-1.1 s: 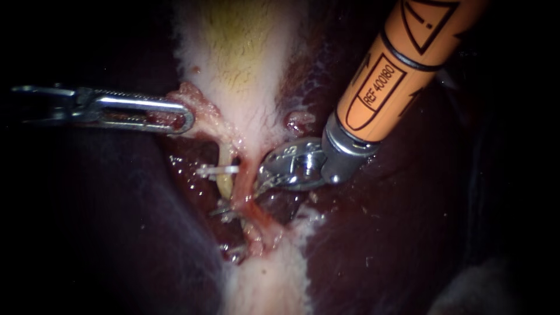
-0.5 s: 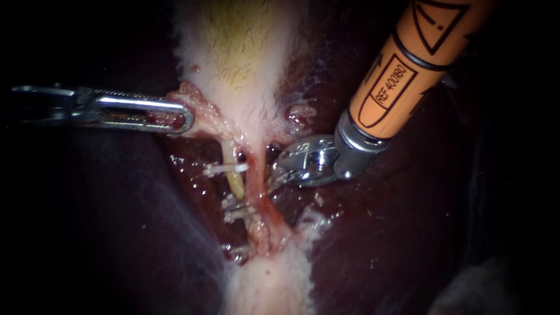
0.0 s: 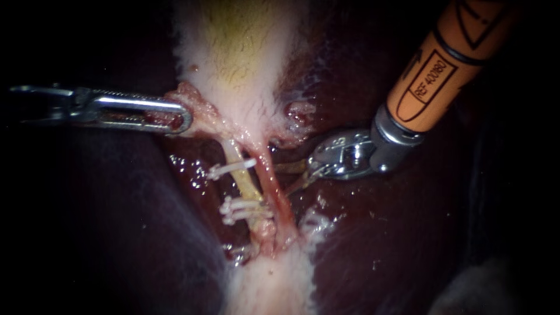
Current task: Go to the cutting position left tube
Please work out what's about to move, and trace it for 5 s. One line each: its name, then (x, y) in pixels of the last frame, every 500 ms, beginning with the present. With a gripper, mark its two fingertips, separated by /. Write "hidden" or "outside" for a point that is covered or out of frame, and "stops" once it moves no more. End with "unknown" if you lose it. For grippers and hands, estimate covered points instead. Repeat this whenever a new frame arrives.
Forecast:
yellow tube (cystic duct): (244, 183) (242, 184) (242, 184) (242, 184) (242, 184) (239, 183) (239, 184) (228, 187) (217, 188) (218, 185) (216, 184)
white surgical clip: (231, 167) (230, 166) (229, 166) (229, 166) (229, 165) (228, 165) (228, 165) (221, 172) (214, 173) (214, 168) (214, 164)
right gripper: (262, 170)/(262, 205) (296, 159)/(300, 196) (299, 163)/(305, 202) (271, 175)/(275, 215) (253, 173)/(251, 213) (243, 168)/(238, 207) (230, 174)/(224, 210) (204, 184)/(204, 223) (182, 188)/(182, 227) (177, 181)/(177, 220) (172, 179)/(172, 219)

